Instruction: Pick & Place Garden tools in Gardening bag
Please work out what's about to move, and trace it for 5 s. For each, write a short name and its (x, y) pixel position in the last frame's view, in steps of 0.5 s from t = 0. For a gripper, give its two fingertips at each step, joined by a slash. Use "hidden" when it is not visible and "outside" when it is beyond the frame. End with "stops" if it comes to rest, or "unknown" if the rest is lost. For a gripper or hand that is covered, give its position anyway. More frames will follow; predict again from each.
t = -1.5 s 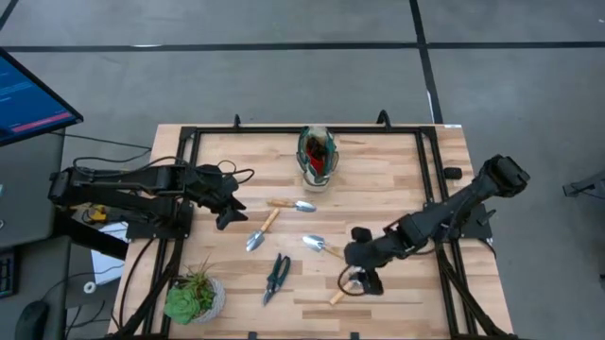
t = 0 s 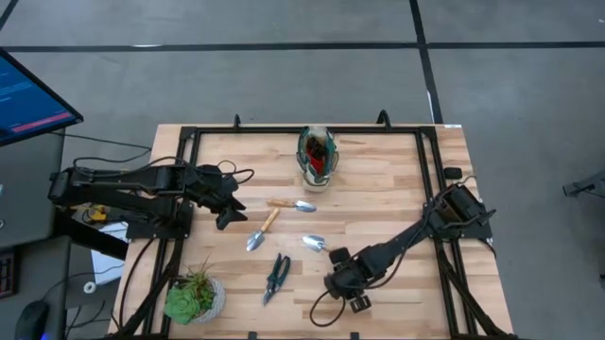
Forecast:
wooden-handled garden tool: (347, 286) (347, 233) (348, 180) (348, 127) (337, 118) (334, 120) (340, 122) (335, 126) (341, 137) (332, 145) (331, 145)
robot's left gripper: (245, 211)/(247, 218) (245, 211)/(247, 218) (245, 211)/(247, 218) (250, 200)/(254, 206) (253, 183)/(258, 188) (253, 176)/(258, 180) (253, 175)/(258, 178) (252, 173)/(258, 174) stops
robot's right gripper: (345, 292)/(341, 283) (338, 282)/(337, 279) (323, 206)/(323, 202) (343, 128)/(344, 124) (334, 114)/(335, 111) (329, 119)/(329, 116) (341, 118)/(342, 115) (332, 123)/(331, 120) (338, 135)/(337, 132) (329, 142)/(330, 139) (329, 139)/(331, 136)

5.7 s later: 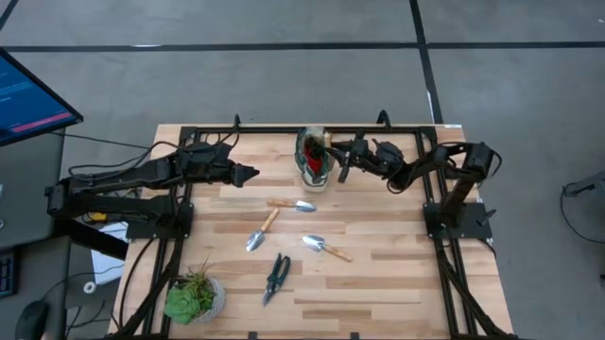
narrow wooden-handled trowel: (291, 205) (291, 205) (291, 205) (291, 205) (291, 205) (291, 205) (291, 205) (292, 205) (291, 205) (294, 184) (285, 170)
robot's left gripper: (254, 168)/(259, 170) (255, 167)/(260, 169) (255, 167)/(260, 169) (255, 167)/(260, 170) (262, 180)/(266, 184) (284, 188)/(287, 196) (289, 198)/(289, 207) (287, 204)/(287, 213) (286, 207)/(286, 208) (289, 189)/(289, 190) (270, 162)/(270, 162)
robot's right gripper: (325, 147)/(326, 144) (323, 150)/(326, 145) (322, 153)/(328, 142) (330, 150)/(336, 136) (328, 184)/(331, 170) (338, 208)/(340, 193) (339, 211)/(341, 197) (341, 213)/(342, 198) (340, 213)/(342, 198) (337, 185)/(339, 169) (314, 168)/(314, 148)

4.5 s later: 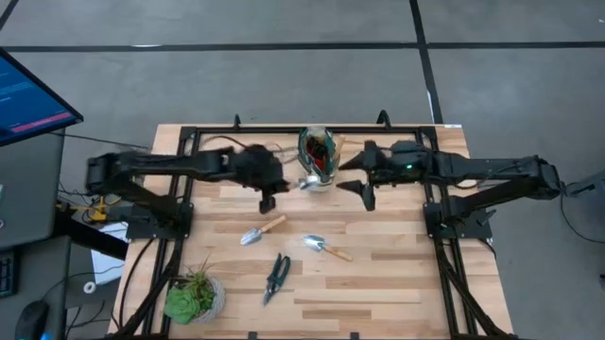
narrow wooden-handled trowel: (294, 184) (285, 170) (284, 165) (290, 164) (293, 162) (312, 151) (353, 155) (355, 162) (346, 164) (338, 164) (335, 161)
robot's left gripper: (289, 189)/(289, 190) (270, 162)/(270, 162) (283, 171)/(283, 172) (291, 168)/(290, 168) (291, 168)/(291, 169) (292, 163)/(292, 165) (292, 156)/(292, 162) (297, 157)/(297, 157) (300, 168)/(300, 168) stops
robot's right gripper: (337, 185)/(339, 169) (314, 168)/(314, 148) (293, 174)/(288, 154) (288, 177)/(284, 157) (287, 166)/(286, 161) (292, 159)/(292, 154) (345, 155)/(346, 151) (348, 163)/(349, 160) (339, 163)/(341, 161) (329, 166)/(330, 163) (329, 157)/(330, 154)

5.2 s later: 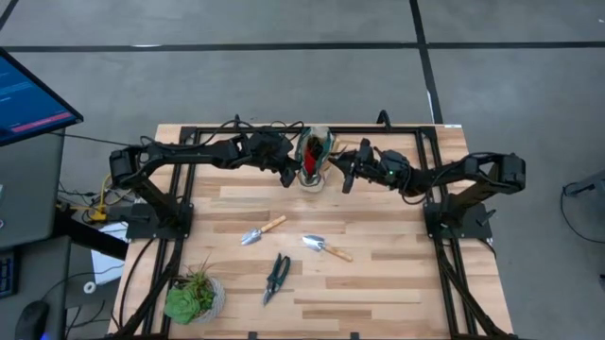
wooden-handled trowel: (263, 230) (263, 230) (263, 230) (263, 230) (263, 230) (263, 230) (263, 230) (263, 230) (263, 230) (262, 228) (261, 215)
robot's left gripper: (301, 167)/(301, 167) (303, 169)/(303, 169) (303, 171)/(303, 171) (303, 171)/(303, 171) (297, 176)/(297, 177) (294, 174)/(296, 176) (267, 197)/(270, 205) (270, 212)/(274, 221) (277, 213)/(281, 222) (277, 217)/(279, 224) (285, 210)/(285, 211)
robot's right gripper: (328, 158)/(330, 155) (326, 163)/(327, 160) (317, 167)/(319, 164) (332, 174)/(333, 172) (330, 177)/(331, 174) (333, 179)/(338, 168) (350, 181)/(355, 171) (353, 186)/(359, 177) stops

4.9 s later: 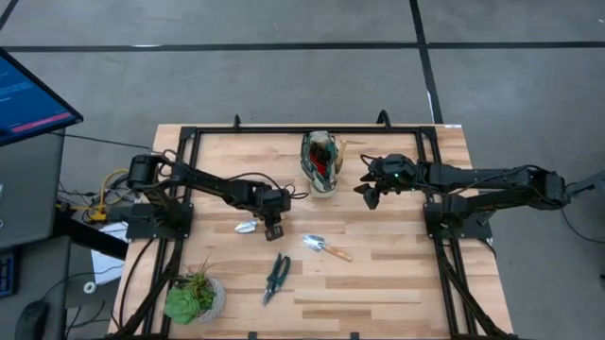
wooden-handled trowel: (259, 224) (270, 179) (281, 134) (288, 131) (294, 129) (298, 131) (301, 133) (304, 135) (303, 140) (302, 145) (301, 147)
robot's left gripper: (280, 219)/(280, 219) (286, 127)/(286, 127) (281, 122)/(281, 122) (288, 118)/(288, 118) (292, 115)/(292, 115) (301, 116)/(301, 116) (305, 120)/(305, 120) (307, 124)/(307, 124) (309, 124)/(310, 126) (309, 124)/(312, 132) (294, 146)/(296, 156)

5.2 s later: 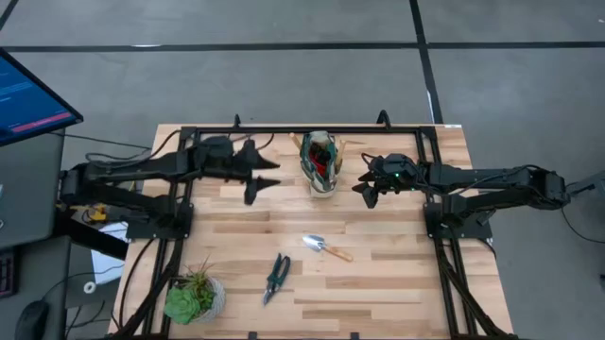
wooden-handled trowel: (327, 248) (327, 248) (327, 248) (327, 248) (327, 248) (327, 248) (327, 248) (313, 219) (294, 182) (281, 154) (284, 156)
robot's left gripper: (279, 168)/(281, 180) (300, 207)/(297, 221) (337, 231)/(334, 244) (347, 239)/(344, 252) (344, 247)/(341, 259) (338, 246)/(336, 257) (333, 247)/(331, 256) (332, 246)/(332, 246) (319, 187)/(319, 187) (284, 152)/(284, 152) (292, 156)/(292, 156)
robot's right gripper: (352, 188)/(358, 179) (353, 190)/(359, 181) (364, 195)/(370, 186) (368, 196)/(373, 186) (369, 196)/(375, 186) (369, 196)/(375, 186) (369, 196)/(374, 186) (368, 195)/(374, 186) (361, 190)/(366, 181) (352, 180)/(357, 171) (329, 151)/(331, 138)

